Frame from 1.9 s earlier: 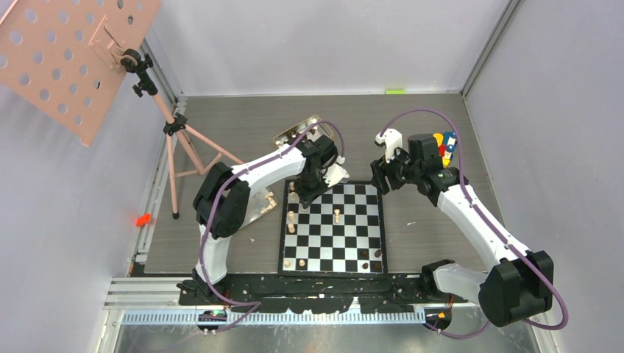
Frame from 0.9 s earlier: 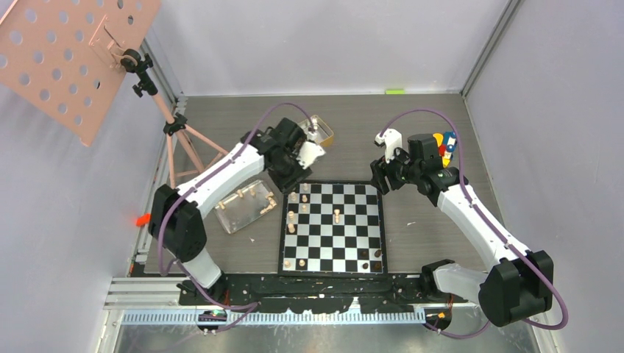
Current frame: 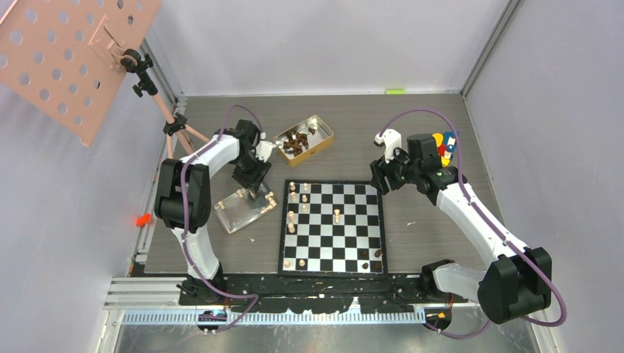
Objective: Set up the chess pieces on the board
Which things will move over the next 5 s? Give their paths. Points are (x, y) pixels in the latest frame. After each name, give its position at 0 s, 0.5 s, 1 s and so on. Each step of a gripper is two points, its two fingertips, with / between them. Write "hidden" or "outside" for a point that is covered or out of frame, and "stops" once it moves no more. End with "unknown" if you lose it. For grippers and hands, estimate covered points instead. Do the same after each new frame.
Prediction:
light wooden pawn: (253, 192) (253, 192) hidden hidden hidden hidden hidden (303, 219) stops
robot's left gripper: (247, 188)/(256, 192) (252, 190)/(254, 191) (256, 180)/(258, 182) (297, 203)/(298, 205) (305, 216)/(306, 218) (305, 215)/(306, 217) (304, 217)/(305, 219) (302, 207)/(307, 219) (281, 183)/(291, 202) (266, 179)/(280, 198) (266, 179)/(280, 198)
robot's right gripper: (372, 183)/(385, 172) (372, 183)/(385, 172) (372, 183)/(385, 172) (372, 183)/(386, 172) (373, 183)/(387, 171) (373, 182)/(387, 171) (373, 182)/(387, 171) (369, 186)/(382, 175) (345, 208)/(356, 196) (336, 225)/(346, 213) (338, 217)/(343, 211)

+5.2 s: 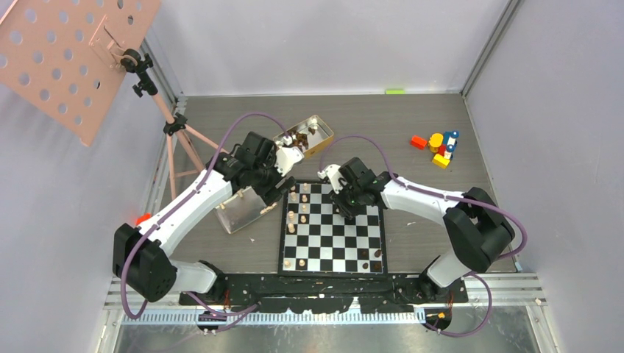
robot's left gripper: (266, 179)/(280, 198) (262, 174)/(277, 193) (255, 170)/(272, 187) (254, 170)/(271, 187) (255, 170)/(272, 187) (257, 171)/(273, 188) (257, 172)/(273, 189) (255, 171)/(272, 187) (224, 164)/(250, 174) (189, 164)/(219, 165) (184, 163)/(213, 162)
robot's right gripper: (342, 214)/(345, 211) (356, 212)/(357, 208) (376, 229)/(375, 225) (377, 229)/(376, 222) (372, 233)/(371, 218) (371, 233)/(376, 218) (371, 232)/(374, 225) (368, 224)/(369, 220) (331, 216)/(332, 212) (304, 222)/(304, 218) (295, 206)/(295, 202)

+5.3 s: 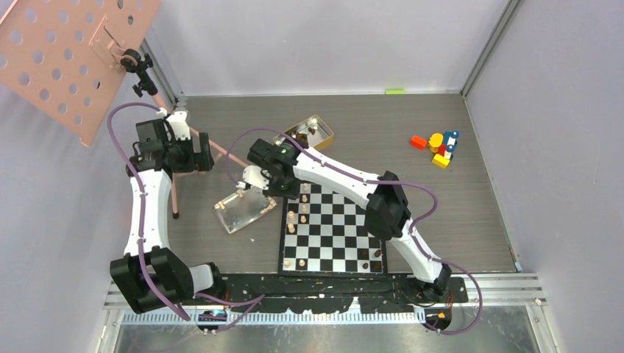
robot's left gripper: (183, 163)/(212, 161) (184, 163)/(213, 161) (185, 163)/(214, 162) (185, 164)/(214, 163) (185, 165)/(213, 164) (186, 167)/(214, 167) (202, 177)/(226, 180) (236, 181)/(251, 191) (259, 197)/(266, 206) (261, 200)/(267, 207) (260, 206)/(265, 212)
robot's right gripper: (293, 198)/(293, 195) (291, 203)/(292, 200) (291, 205)/(291, 202) (291, 206)/(291, 203) (291, 208)/(291, 202) (288, 209)/(289, 197) (292, 171)/(298, 157) (336, 168)/(344, 157) (373, 169)/(384, 161) stops

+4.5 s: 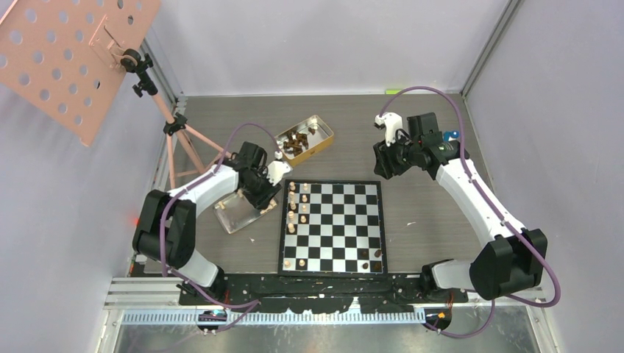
light wooden chess piece: hidden hidden hidden hidden (272, 191) (309, 174) (317, 167) hidden hidden (329, 163) (326, 144)
robot's left gripper: (261, 200)/(267, 207) (260, 206)/(265, 213) (261, 208)/(263, 212) (258, 208)/(259, 210) (262, 196)/(264, 198) (305, 173)/(306, 176) (313, 167)/(314, 170) (315, 171)/(317, 174) (316, 171)/(319, 177) (303, 144)/(317, 164) (318, 138)/(324, 148)
robot's right gripper: (375, 171)/(385, 164) (374, 172)/(384, 165) (373, 173)/(383, 166) (373, 173)/(382, 166) (358, 176)/(366, 169) (328, 168)/(333, 165) (322, 164)/(326, 162) (322, 171)/(326, 169) (323, 173)/(324, 172) (335, 162)/(336, 161) (331, 142)/(332, 143)

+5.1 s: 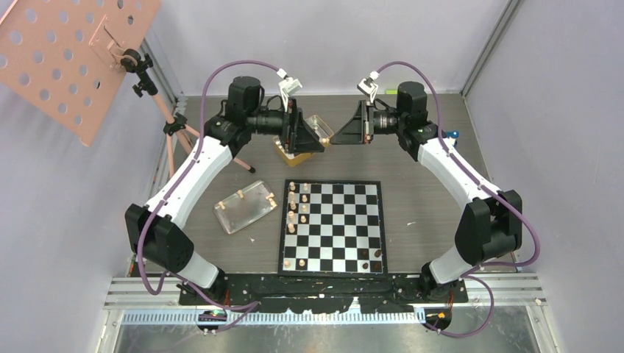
light wooden chess piece: (326, 141) (326, 138) (327, 138) (324, 146) (316, 175) (303, 228) hidden hidden hidden hidden (290, 240)
robot's left gripper: (319, 138)/(325, 147) (324, 137)/(327, 143) (326, 139)/(328, 141) (326, 142)/(326, 143) (312, 172)/(313, 175) (297, 228)/(297, 232) (288, 234)/(288, 238) (287, 234)/(287, 238) (287, 235)/(287, 239) (288, 231)/(286, 244) (273, 197)/(278, 216)
robot's right gripper: (331, 141)/(331, 141) (330, 136)/(330, 137) (330, 137)/(330, 138) (330, 140)/(331, 141) (341, 144)/(344, 146) (375, 155)/(381, 155) (380, 175)/(387, 173) stops

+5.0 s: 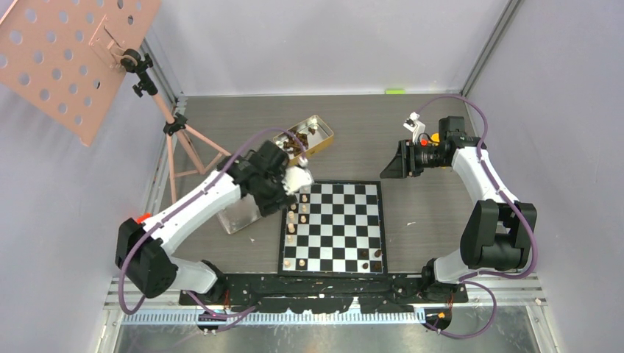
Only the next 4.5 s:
robot's left gripper: (268, 193)/(274, 212) (255, 187)/(264, 196) (263, 194)/(274, 198) (264, 196)/(276, 200) (260, 196)/(271, 200) (257, 199)/(270, 205) (261, 202)/(271, 207) (262, 203)/(268, 206) stops

